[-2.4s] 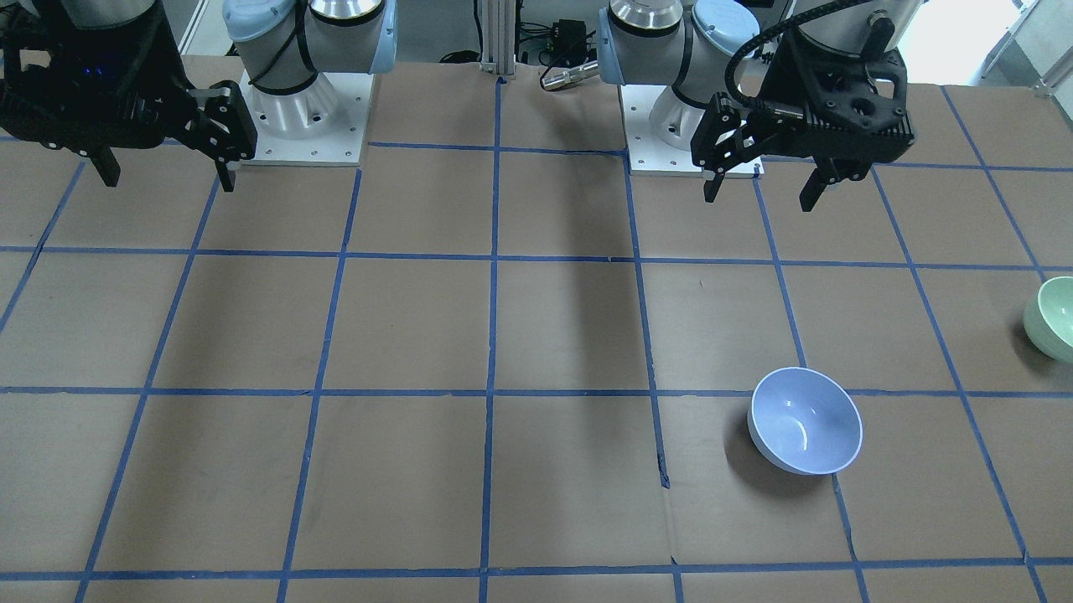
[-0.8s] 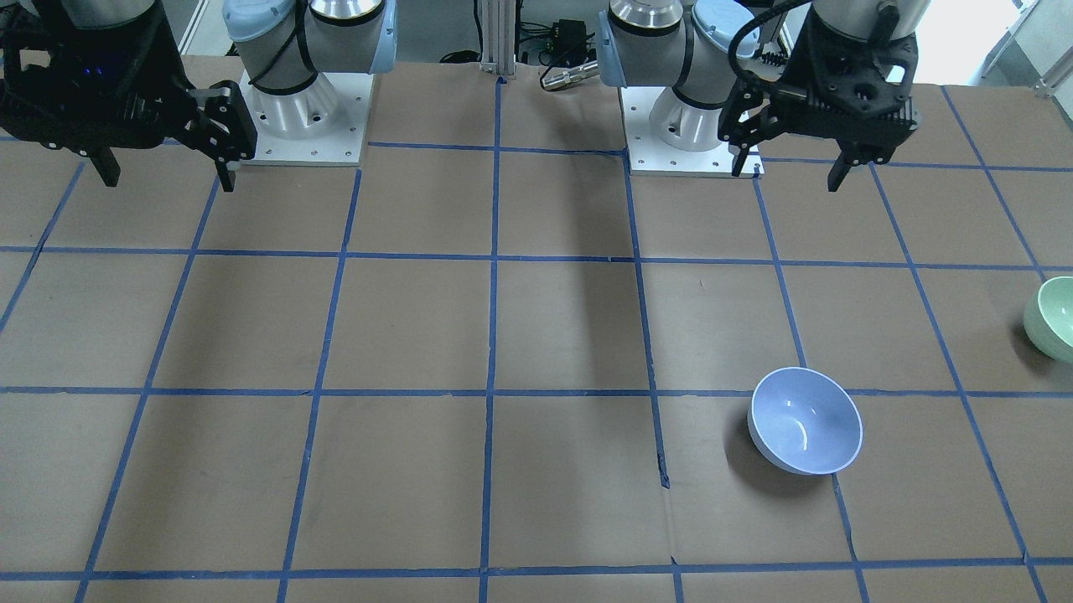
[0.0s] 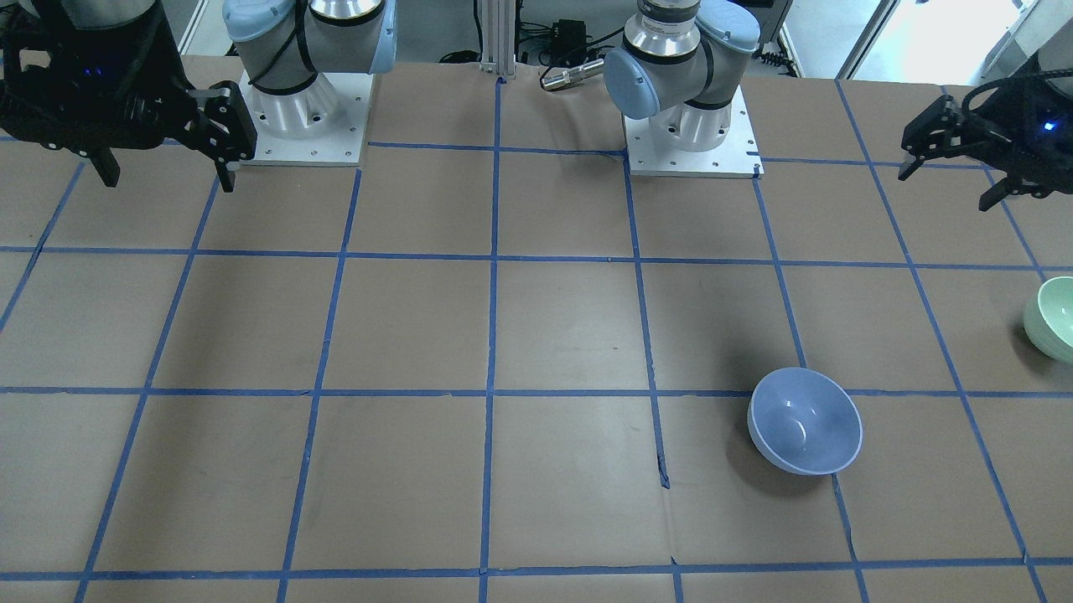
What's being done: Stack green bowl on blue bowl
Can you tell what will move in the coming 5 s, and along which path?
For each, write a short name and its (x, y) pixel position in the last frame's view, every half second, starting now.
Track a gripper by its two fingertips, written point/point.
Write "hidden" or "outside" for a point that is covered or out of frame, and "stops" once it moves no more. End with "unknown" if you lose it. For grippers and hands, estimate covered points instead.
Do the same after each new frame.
robot's left gripper: (978, 204)/(905, 177) (1018, 212)/(957, 175) (1043, 231)/(991, 191) (1071, 255)/(1028, 213) outside/(1051, 241) outside/(1046, 269) (1063, 317)/(1033, 272) (1056, 316)/(1029, 273) (1051, 311)/(1027, 274) (1045, 305)/(1028, 280) (1041, 298)/(1032, 284)

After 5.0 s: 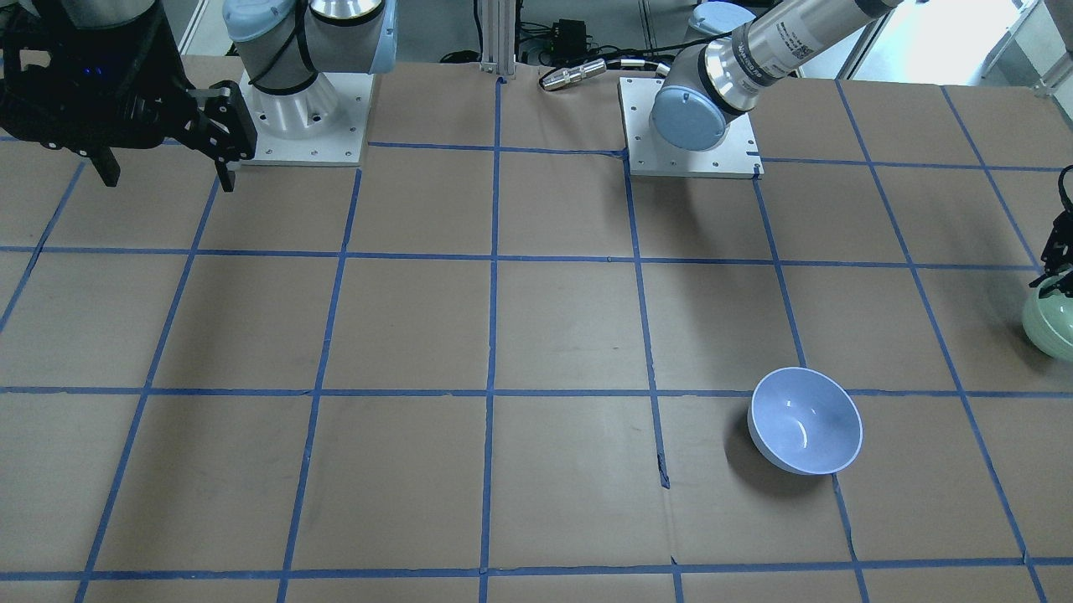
green bowl: (1071, 320) (1071, 317) (1071, 315) (1071, 312) (1022, 340) (967, 372) (911, 403) (880, 407) (854, 405) (828, 404) (818, 412)
robot's left gripper: (1040, 298)/(1032, 285) (1036, 292)/(1033, 288) (1045, 290)/(1044, 286) outside outside (1034, 335)/(1032, 332) (899, 358)/(898, 355) (825, 361)/(824, 358) (810, 357)/(809, 355) (810, 358)/(809, 356) (808, 374)/(802, 343)

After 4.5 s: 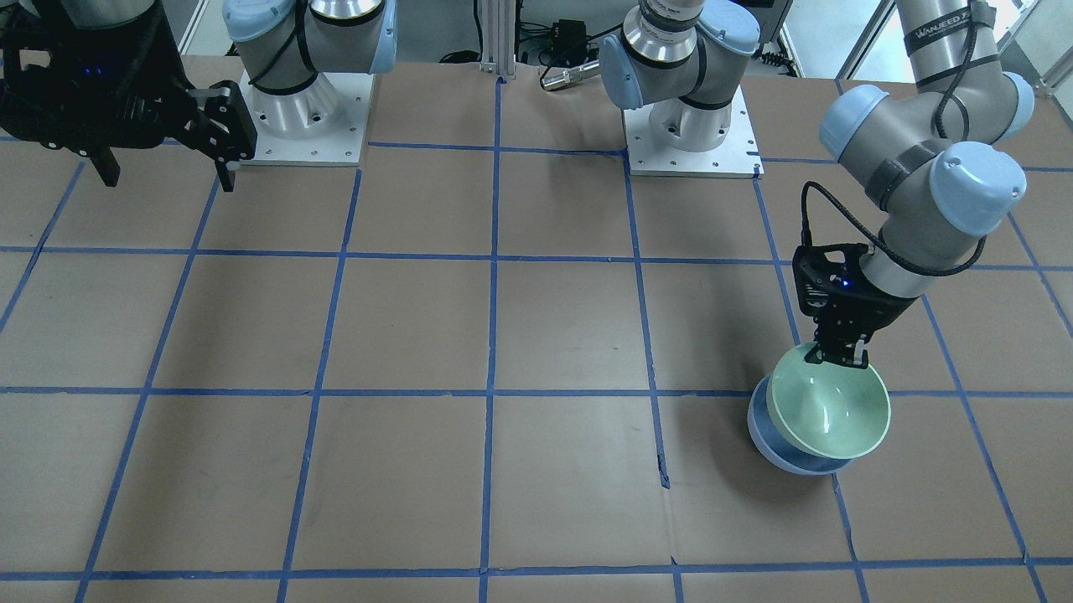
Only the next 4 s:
green bowl: (828, 404) (818, 412) (811, 417) stops
robot's left gripper: (810, 358)/(810, 355) (808, 374)/(802, 344) (826, 364)/(805, 308) (842, 304)/(801, 243) (822, 252)/(760, 196) (799, 235)/(723, 193) (778, 216)/(695, 196) stops

